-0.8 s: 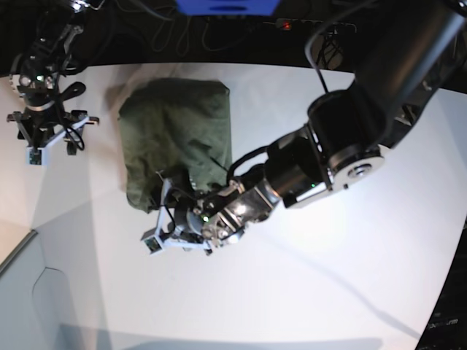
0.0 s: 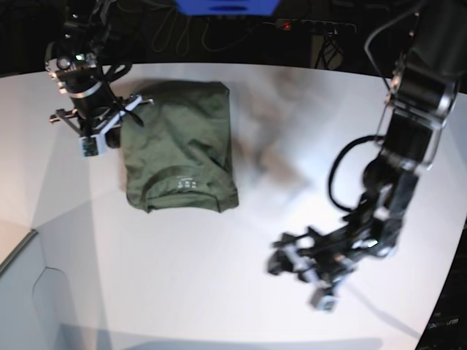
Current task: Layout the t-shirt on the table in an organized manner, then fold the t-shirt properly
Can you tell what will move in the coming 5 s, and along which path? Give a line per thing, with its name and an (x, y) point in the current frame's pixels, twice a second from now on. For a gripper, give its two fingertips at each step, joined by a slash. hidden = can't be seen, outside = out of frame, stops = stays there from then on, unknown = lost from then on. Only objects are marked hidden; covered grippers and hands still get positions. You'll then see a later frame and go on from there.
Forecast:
robot's left gripper: (294, 275)/(268, 268) (376, 181)/(353, 182) (373, 157)/(350, 158) (370, 129)/(348, 130) (370, 124)/(347, 125) (369, 125)/(347, 126) (361, 117)/(339, 119) (355, 104)/(331, 103) (336, 63)/(336, 63) (336, 30)/(336, 30) (329, 18)/(329, 18)
robot's right gripper: (118, 145)/(117, 145) (142, 124)/(141, 124) (133, 151)/(132, 151) (214, 154)/(213, 154) (227, 131)/(226, 131) (221, 159)/(220, 160) (219, 179)/(219, 179) (183, 205)/(182, 205) (111, 129)/(110, 129) (112, 50)/(111, 50) (142, 2)/(141, 2)

